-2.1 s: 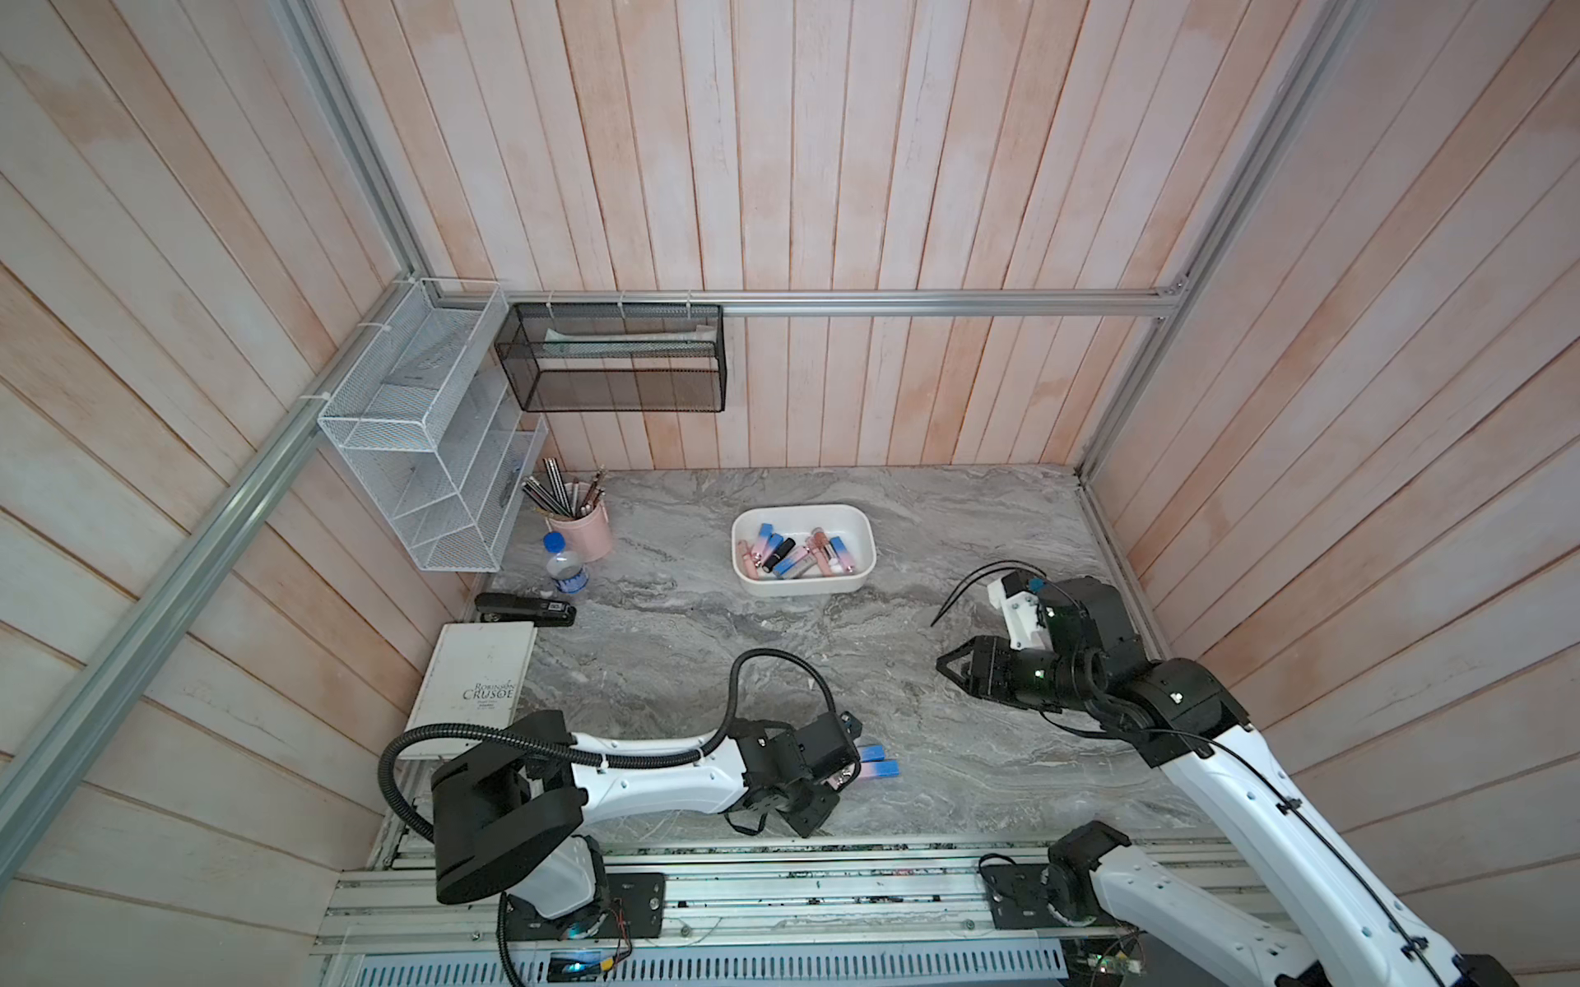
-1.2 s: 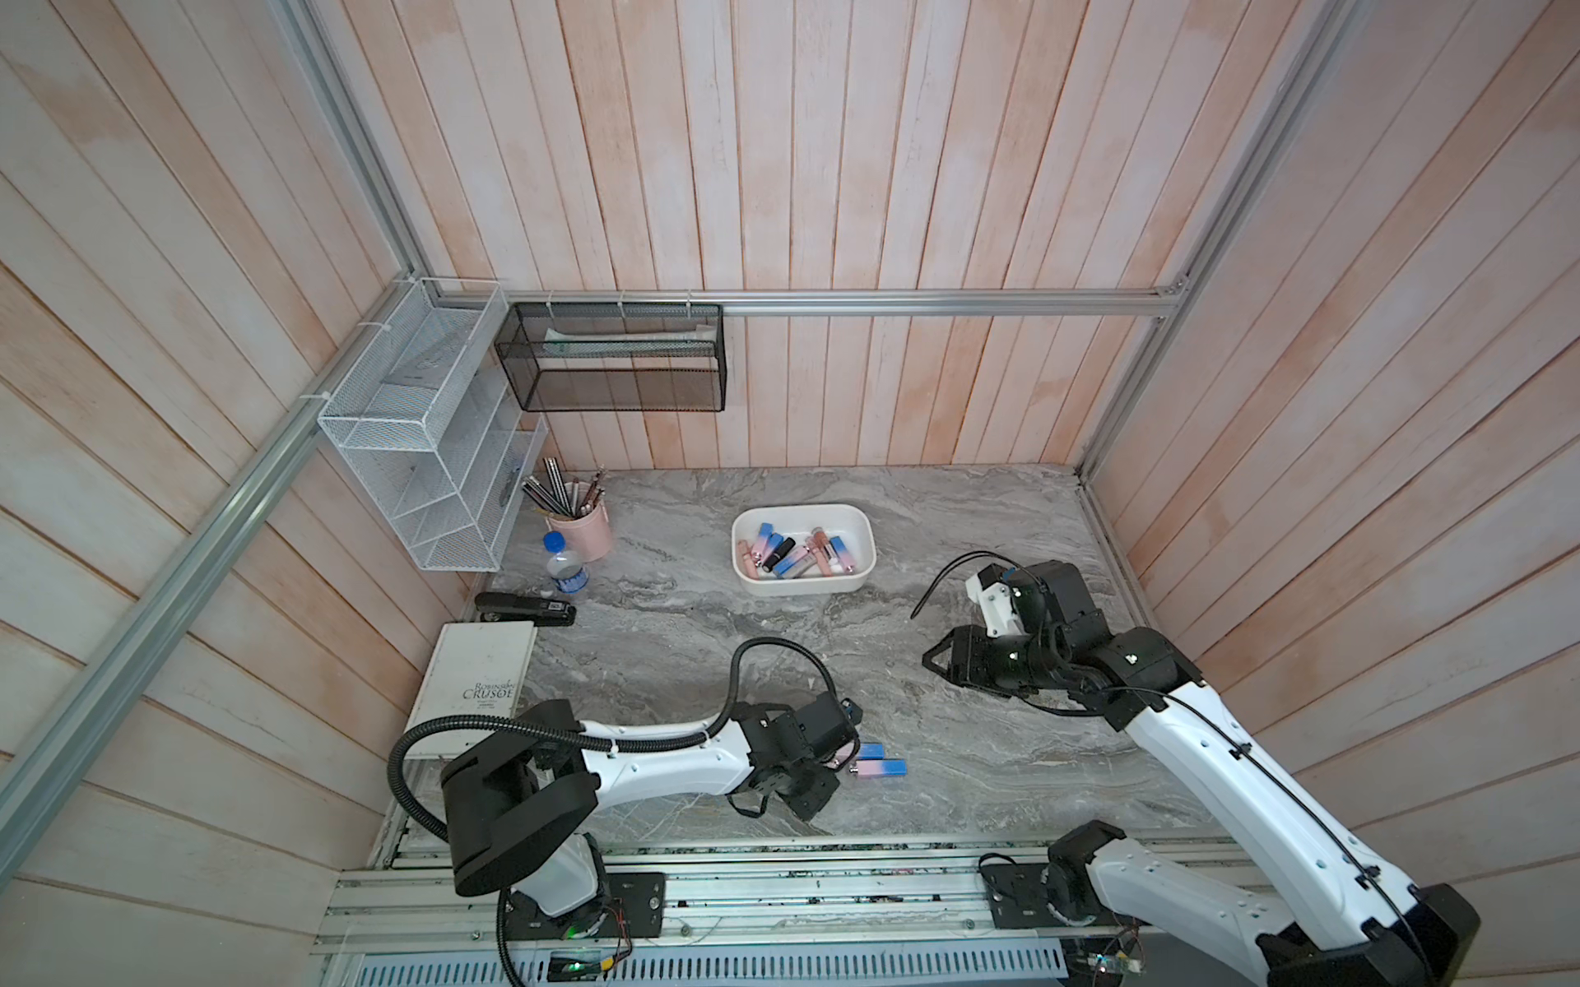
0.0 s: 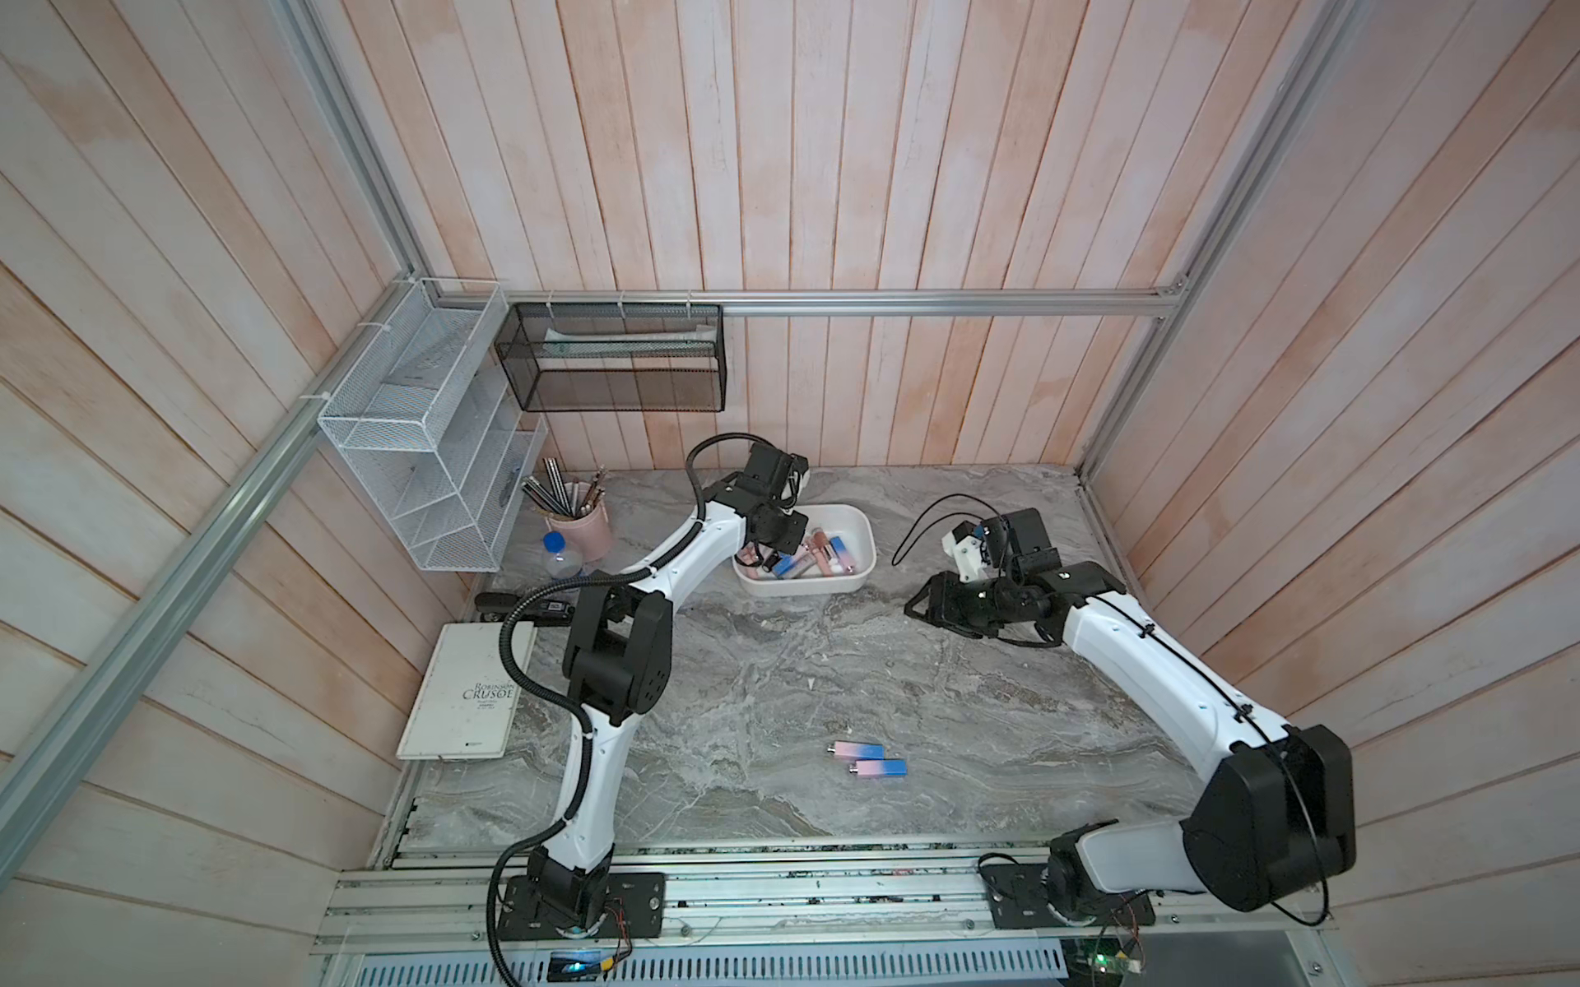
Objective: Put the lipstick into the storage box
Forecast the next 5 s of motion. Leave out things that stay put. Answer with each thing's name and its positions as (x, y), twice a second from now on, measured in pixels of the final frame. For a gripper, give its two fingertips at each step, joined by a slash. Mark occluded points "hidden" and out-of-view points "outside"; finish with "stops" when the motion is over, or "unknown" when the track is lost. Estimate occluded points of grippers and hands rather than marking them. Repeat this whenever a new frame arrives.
pink and blue lipstick: (859, 750) (859, 750) (859, 750) (859, 750) (859, 750) (859, 750) (861, 746) (864, 738) (829, 683) (818, 547) (810, 535)
robot's left gripper: (783, 528)/(799, 535) (782, 550)/(801, 559) (812, 653)/(832, 671) (838, 714)/(857, 737) (839, 725)/(857, 750) (837, 731)/(854, 757) (837, 737)/(854, 762) (846, 744)/(854, 756) (817, 701)/(826, 711) (808, 555)/(818, 562) (802, 538)/(812, 543)
robot's right gripper: (906, 609)/(927, 616) (915, 589)/(935, 596) (936, 612)/(956, 620) (936, 698)/(957, 707) (944, 712)/(965, 722) (944, 712)/(965, 722) (941, 710)/(963, 720) (939, 703)/(961, 713) (934, 688)/(956, 697) (934, 651)/(956, 659) (927, 628)/(948, 637)

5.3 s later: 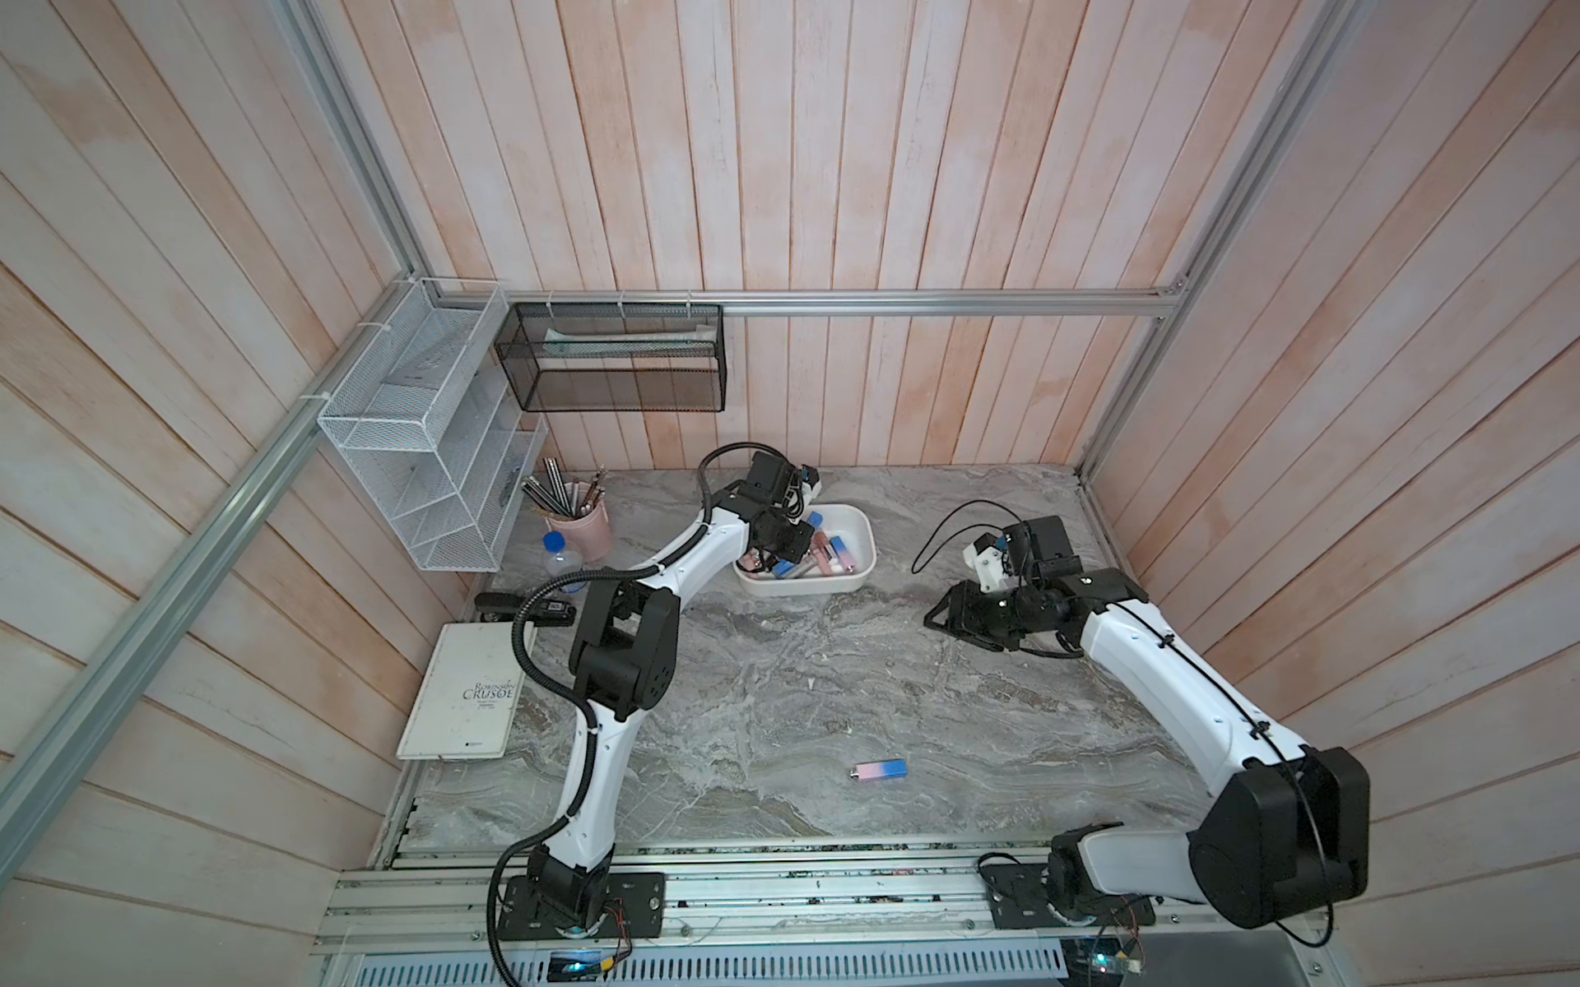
pink and blue lipstick: (881, 767) (881, 767) (881, 767) (881, 767) (881, 767) (870, 742) (839, 622) hidden hidden (817, 565) (817, 565)
robot's left gripper: (797, 539)/(809, 545) (799, 560)/(817, 570) (842, 692)/(862, 718) (874, 741)/(894, 773) (869, 763)/(888, 795) (870, 768)/(876, 779) (833, 628)/(842, 636) (814, 531)/(823, 537) (799, 542)/(814, 549) (755, 537)/(803, 549) (588, 592)/(646, 575)
robot's right gripper: (926, 620)/(947, 630) (930, 619)/(951, 627) (954, 649)/(976, 659) (971, 707)/(993, 719) (977, 717)/(999, 729) (974, 715)/(997, 728) (957, 692)/(979, 705) (902, 608)/(922, 616) (874, 558)/(893, 562) (883, 571)/(904, 572) (915, 598)/(968, 599)

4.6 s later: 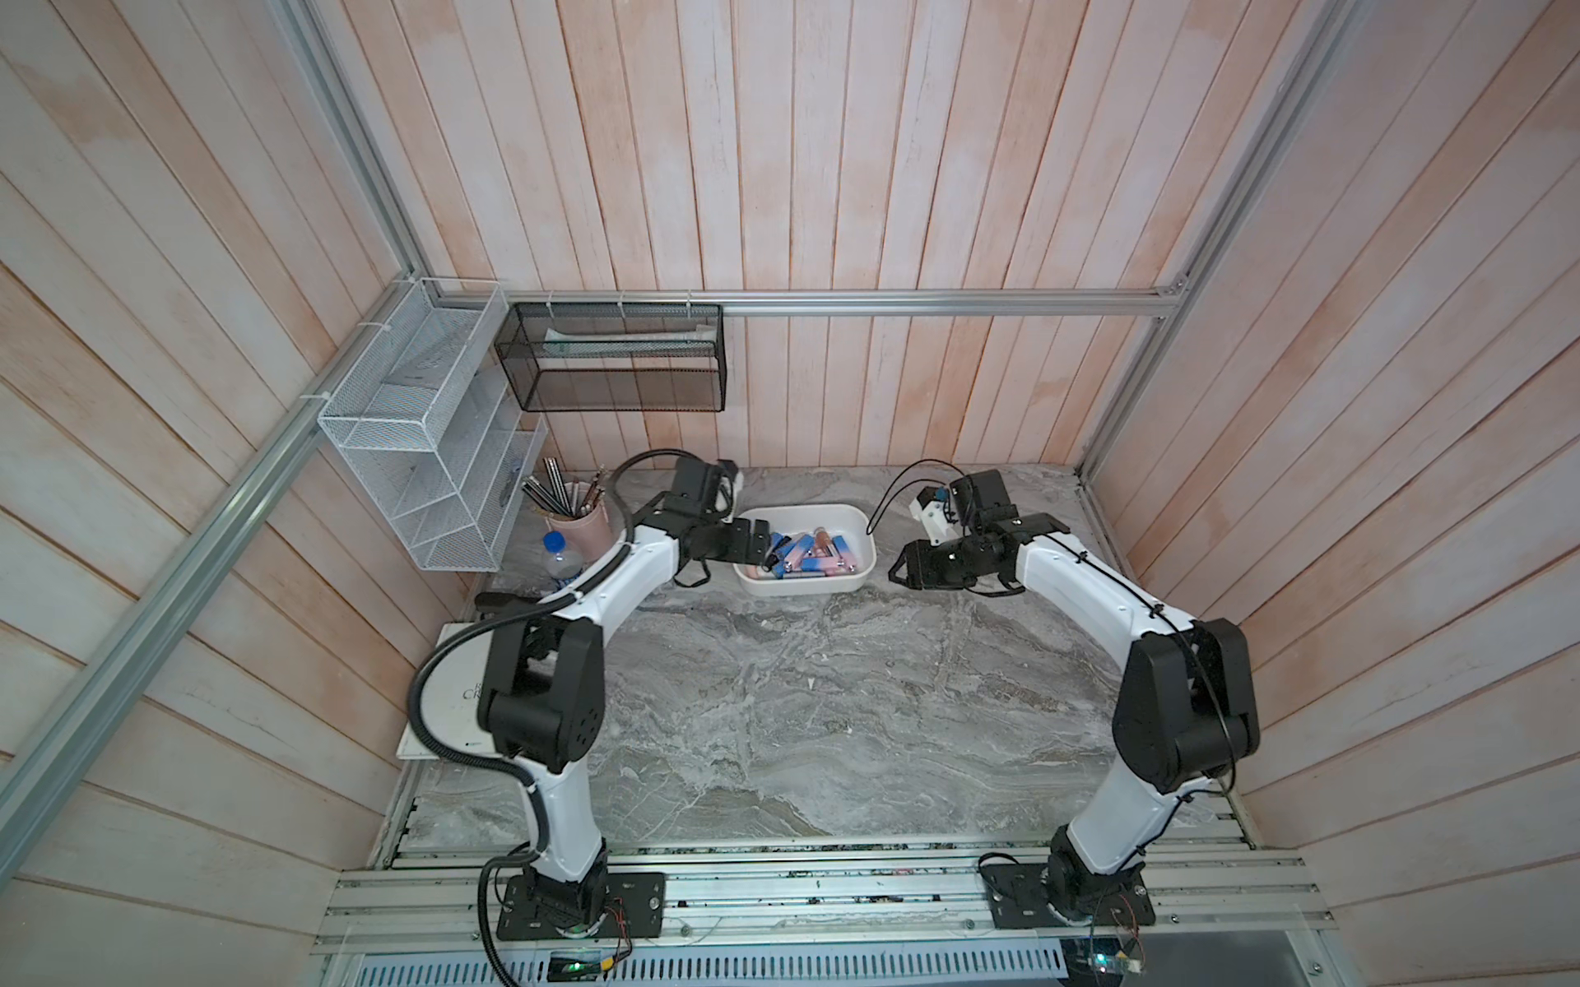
robot's left gripper: (717, 537)/(769, 543) (581, 614)/(639, 597) (549, 631)/(610, 612) (563, 603)/(623, 591) stops
robot's right gripper: (890, 575)/(912, 576) (933, 606)/(988, 608) (1007, 628)/(1071, 639) (1017, 608)/(1078, 620) (1010, 594)/(1071, 601) stops

